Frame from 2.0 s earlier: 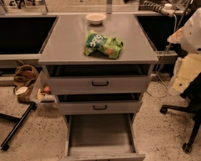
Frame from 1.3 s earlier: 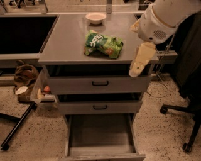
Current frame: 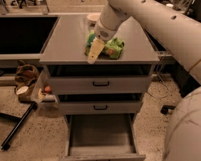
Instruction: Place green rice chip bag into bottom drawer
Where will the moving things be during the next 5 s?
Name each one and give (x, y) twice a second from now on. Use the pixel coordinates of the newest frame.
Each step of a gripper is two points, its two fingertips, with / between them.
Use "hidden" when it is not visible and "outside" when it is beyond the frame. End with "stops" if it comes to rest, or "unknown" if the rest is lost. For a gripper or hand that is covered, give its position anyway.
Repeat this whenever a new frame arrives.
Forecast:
green rice chip bag: (104, 45) (104, 45) (104, 45) (104, 44) (104, 43) (105, 42) (111, 46) (118, 57) (126, 71) (124, 74) (122, 77)
robot gripper: (91, 62)/(96, 30) (96, 59)/(102, 31) (102, 56)/(107, 32) (105, 53)/(111, 34) (106, 51)/(109, 39) (107, 48)/(110, 42) (113, 52)/(115, 47) (120, 62)/(122, 57) (127, 76)/(128, 70) (125, 80)/(127, 74) (124, 84)/(126, 78)

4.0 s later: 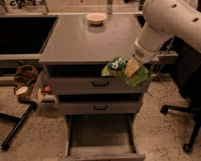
green rice chip bag: (126, 71) (124, 74) (122, 77) (119, 86) (111, 108) (105, 124) (99, 124) (89, 122) (81, 116) (82, 115) (82, 117)
robot gripper: (127, 76)/(128, 70) (125, 80)/(127, 74) (124, 84)/(126, 78) (121, 94)/(123, 89) (114, 115)/(116, 111) (107, 130)/(109, 125) (101, 130)/(102, 126) (91, 128)/(92, 125) (82, 123)/(83, 119) stops

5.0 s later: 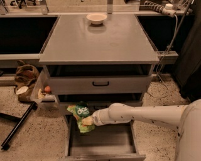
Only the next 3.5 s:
green rice chip bag: (82, 117) (85, 126) (87, 132) (89, 134) (90, 135) (91, 137) stops
robot gripper: (82, 123)/(83, 119) (85, 132)/(86, 129) (87, 137)/(88, 134) (89, 139)/(90, 136) (90, 139)/(90, 136) (90, 140)/(91, 137) stops

